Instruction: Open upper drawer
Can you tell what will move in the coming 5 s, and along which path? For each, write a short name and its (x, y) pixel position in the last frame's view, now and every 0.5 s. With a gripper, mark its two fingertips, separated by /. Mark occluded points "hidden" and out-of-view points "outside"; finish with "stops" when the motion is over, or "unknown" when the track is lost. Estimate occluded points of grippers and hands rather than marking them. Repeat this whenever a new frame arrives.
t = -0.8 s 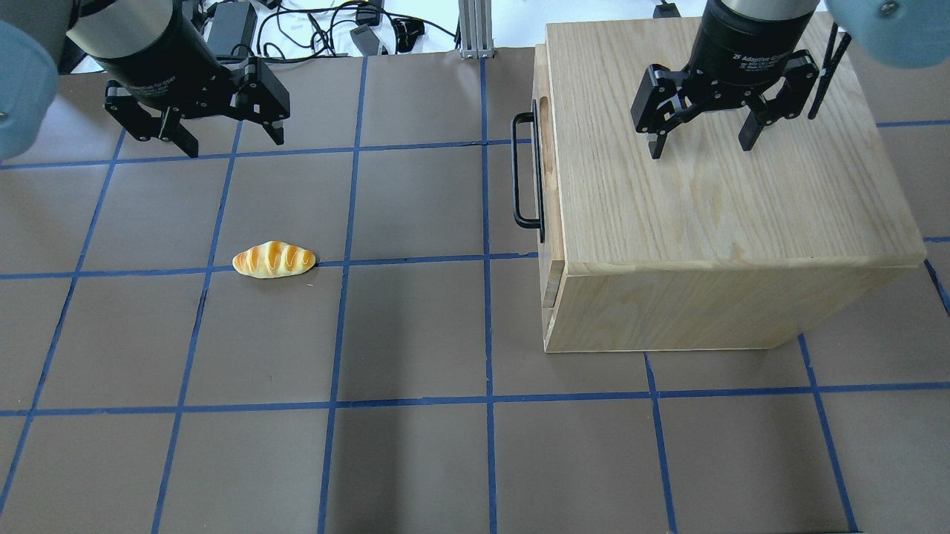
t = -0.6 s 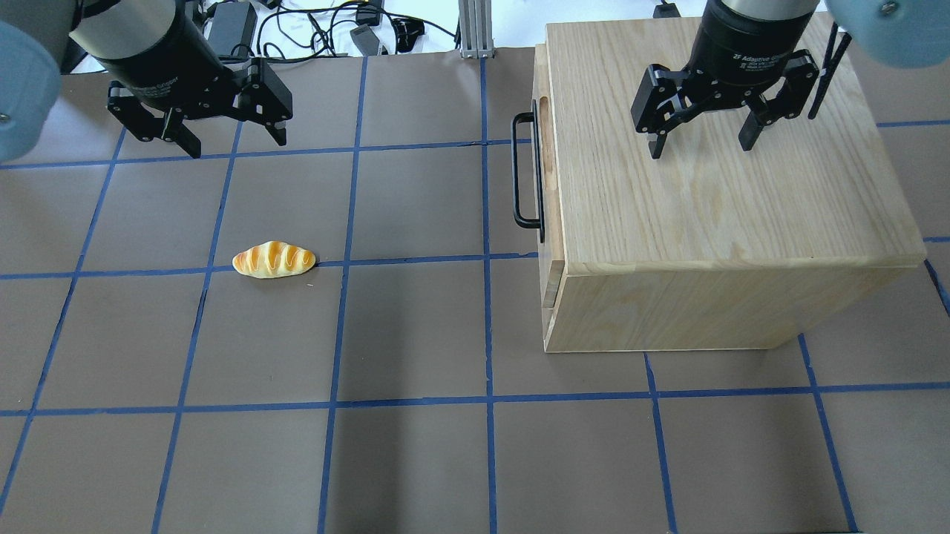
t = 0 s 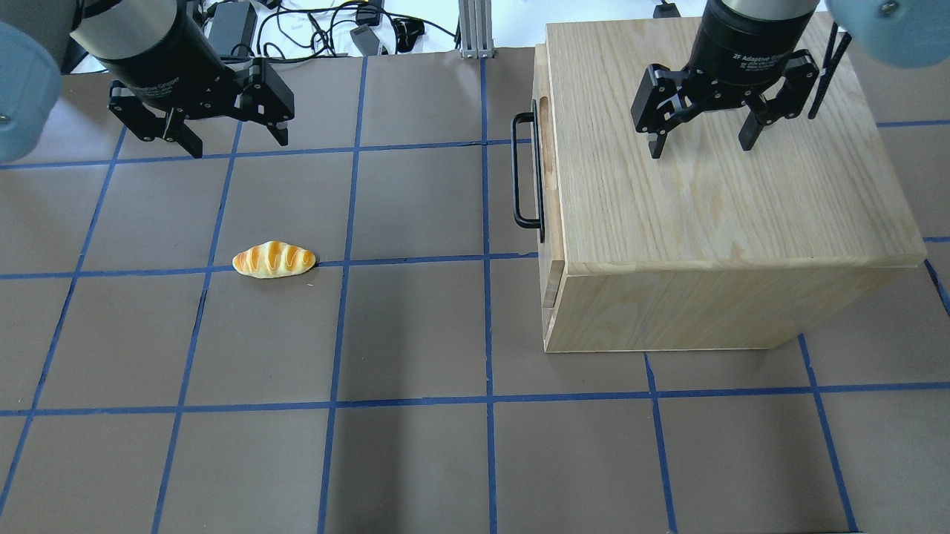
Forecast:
wooden drawer with black handle: (656, 175) (656, 175) (656, 175) (656, 175) (656, 175) (656, 175) (644, 175) (599, 176) (543, 177) (492, 179) (464, 179)
robot's left gripper: (203, 151)/(282, 139) (204, 150)/(283, 139) (212, 157)/(290, 146) (315, 171)/(385, 164) (424, 176)/(488, 168) (462, 176)/(524, 168) (460, 178)/(520, 172) (410, 171)/(468, 163) (353, 168)/(412, 159) (306, 175)/(365, 167) (263, 177)/(326, 164)

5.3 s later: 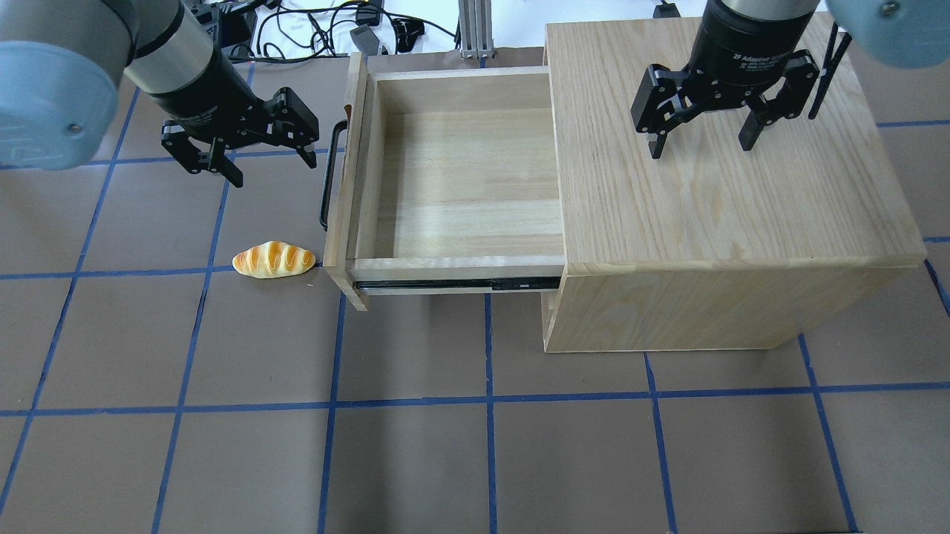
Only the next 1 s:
robot's left gripper: (241, 182)/(309, 164) (198, 207)/(278, 191) (199, 168)/(277, 160)

